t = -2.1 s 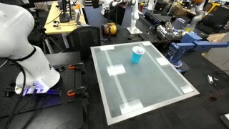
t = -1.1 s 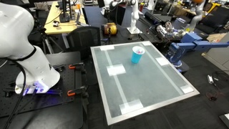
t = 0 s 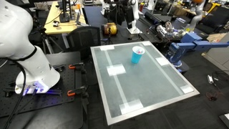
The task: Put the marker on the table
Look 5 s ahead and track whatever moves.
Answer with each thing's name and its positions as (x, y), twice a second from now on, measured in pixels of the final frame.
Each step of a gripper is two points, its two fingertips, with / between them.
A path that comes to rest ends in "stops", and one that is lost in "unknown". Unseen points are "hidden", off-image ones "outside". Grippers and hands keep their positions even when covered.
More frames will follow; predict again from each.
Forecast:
gripper: (131, 27)/(124, 21) (130, 36)/(123, 29) (131, 39)/(124, 32) (132, 39)/(125, 32) (134, 43)/(127, 37) (133, 45)/(128, 40) (135, 47)/(131, 43) (137, 50)/(133, 46) (138, 52)/(135, 48) (140, 52)/(137, 49) (140, 52)/(137, 49)

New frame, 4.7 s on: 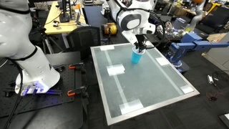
red and white marker: (138, 55) (138, 55) (138, 55) (138, 55) (138, 52) (140, 48) (144, 42) (149, 40) (138, 46) (138, 47) (138, 51)
gripper: (140, 52)/(137, 49) (140, 53)/(138, 50) (141, 53)/(138, 51) (140, 53)/(139, 52) (142, 50)/(140, 49) (143, 45)/(141, 43) (147, 36)/(146, 35) (153, 34)/(151, 33) (142, 42)/(141, 41) (141, 43)/(140, 42) (143, 45)/(142, 43)

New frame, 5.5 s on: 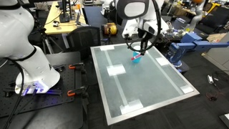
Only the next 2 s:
red and white marker: (138, 56) (139, 65) (139, 70) (139, 74) (139, 75)
gripper: (143, 54)/(143, 52) (143, 65)/(143, 62) (142, 71)/(143, 69) (141, 75)/(143, 72) (142, 76)/(147, 68)

